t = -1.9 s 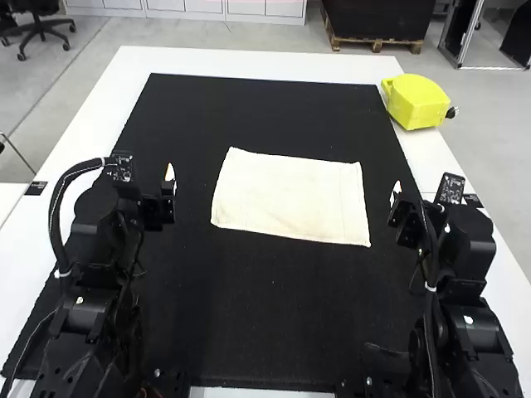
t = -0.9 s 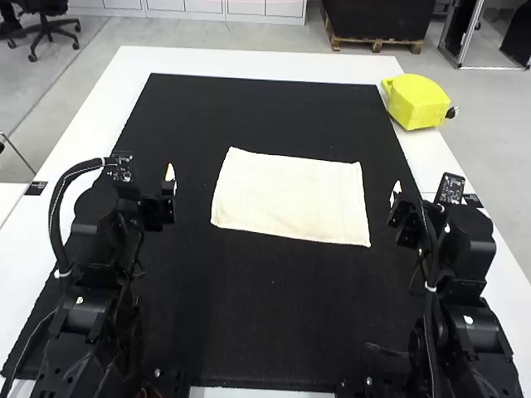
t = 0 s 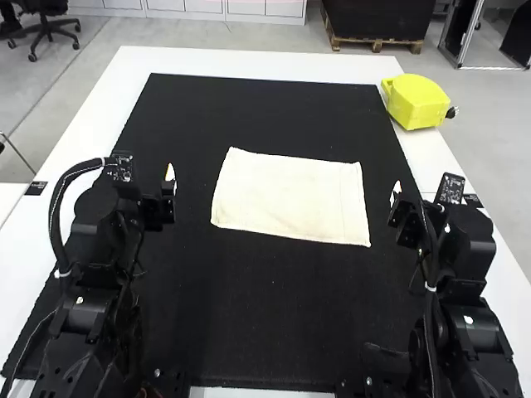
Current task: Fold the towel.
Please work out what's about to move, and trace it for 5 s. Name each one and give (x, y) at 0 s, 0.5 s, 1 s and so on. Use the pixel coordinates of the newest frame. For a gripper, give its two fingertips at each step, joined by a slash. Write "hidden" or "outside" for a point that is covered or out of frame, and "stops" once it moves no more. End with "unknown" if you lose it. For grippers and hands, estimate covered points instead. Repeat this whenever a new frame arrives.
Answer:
robot's left gripper: (128, 168)/(171, 168) (128, 168)/(171, 168) (128, 168)/(171, 168) (128, 168)/(171, 168) (128, 168)/(171, 168) (120, 146)/(166, 149) (88, 40)/(145, 47) (151, 119)/(188, 124) (180, 134)/(211, 138) (200, 139)/(227, 143) (209, 152)/(234, 157)
robot's right gripper: (401, 183)/(442, 191) (401, 183)/(442, 191) (401, 183)/(442, 191) (401, 183)/(442, 191) (401, 183)/(442, 191) (404, 172)/(451, 165) (429, 72)/(487, 59) (387, 155)/(423, 152) (379, 165)/(414, 163) (365, 172)/(396, 173) (359, 169)/(388, 171)

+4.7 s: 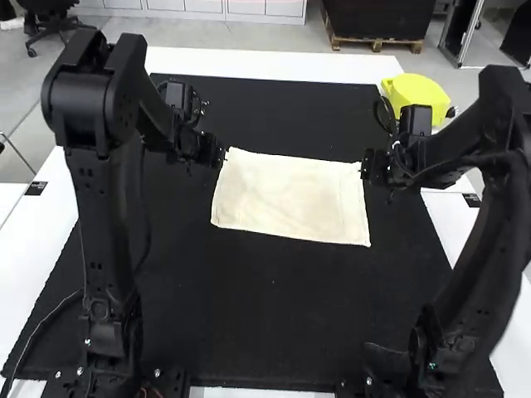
robot's left gripper: (202, 147)/(229, 152) (210, 154)/(235, 160) (212, 151)/(236, 157) (216, 159)/(240, 166) (217, 161)/(241, 168) (233, 166)/(234, 166) (233, 165)/(233, 165) (229, 158)/(229, 158) (226, 156)/(226, 156) (223, 158)/(223, 158) (221, 162)/(221, 162)
robot's right gripper: (363, 164)/(393, 165) (354, 164)/(382, 165) (347, 169)/(374, 170) (345, 174)/(371, 175) (345, 174)/(371, 175) (359, 175)/(359, 175) (361, 176)/(362, 176) (364, 165)/(364, 165) (367, 165)/(367, 165) (369, 168)/(369, 168) (373, 184)/(373, 184)

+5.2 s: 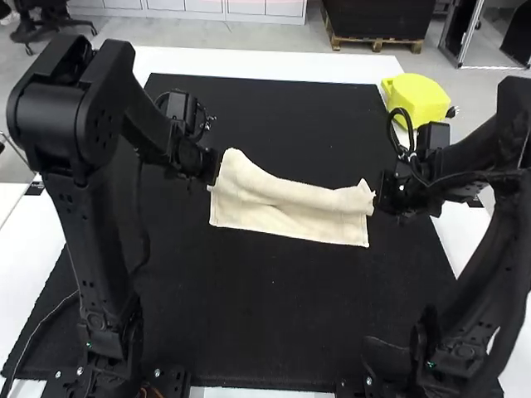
cream towel: (288, 206) (288, 211) (287, 213) (286, 215) (285, 217) (284, 217) (284, 217) (284, 217) (284, 217) (284, 219) (291, 214)
robot's left gripper: (220, 169)/(220, 169) (217, 183)/(217, 183) (216, 193)/(216, 193) (214, 196)/(214, 196) (191, 197)/(220, 205) (187, 191)/(218, 196) (187, 176)/(218, 177) (187, 164)/(218, 163) (185, 158)/(217, 157) (178, 157)/(211, 155) (174, 157)/(206, 153)
robot's right gripper: (374, 194)/(374, 194) (376, 206)/(376, 206) (375, 214)/(375, 214) (377, 208)/(379, 209) (374, 219)/(393, 224) (371, 207)/(399, 214) (365, 199)/(391, 209) (346, 213)/(371, 220) (346, 216)/(368, 222) (357, 225)/(357, 225) (371, 214)/(371, 214)

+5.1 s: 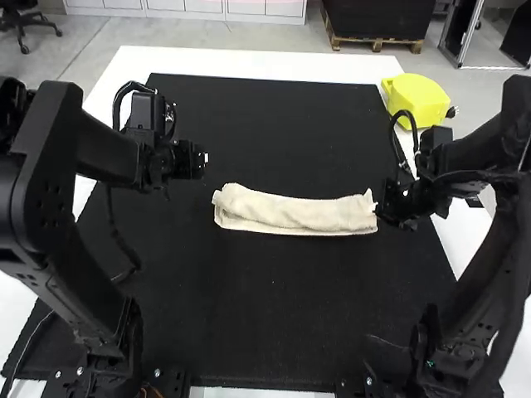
cream towel: (293, 213) (282, 213) (271, 207) (263, 205) (257, 205) (253, 206) stops
robot's left gripper: (174, 157)/(206, 153) (172, 155)/(204, 152) (169, 168)/(202, 164) (155, 158)/(188, 153) (146, 158)/(180, 151) (146, 164)/(181, 158) (141, 163)/(175, 157) (138, 160)/(174, 154) (137, 153)/(173, 148) (137, 154)/(173, 149) (131, 126)/(167, 120)
robot's right gripper: (371, 209)/(371, 209) (341, 193)/(341, 193) (301, 174)/(301, 174) (278, 171)/(278, 171) (255, 176)/(255, 176) (242, 177)/(242, 177) (226, 172)/(234, 172) (228, 148)/(228, 148) (244, 180)/(244, 180) (247, 209)/(247, 209) (246, 167)/(246, 167)

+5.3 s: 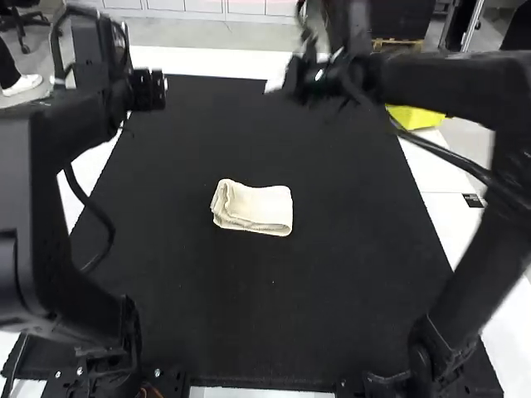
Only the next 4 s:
robot's left gripper: (126, 81)/(164, 76) (128, 19)/(173, 15) outside outside (69, 59)/(131, 61) (98, 149)/(146, 142) (105, 172)/(150, 162) stops
robot's right gripper: (269, 78)/(269, 78) outside outside outside (454, 62)/(518, 61) (400, 146)/(446, 142) (379, 186)/(418, 178) (402, 183)/(444, 191) (403, 183)/(444, 191)

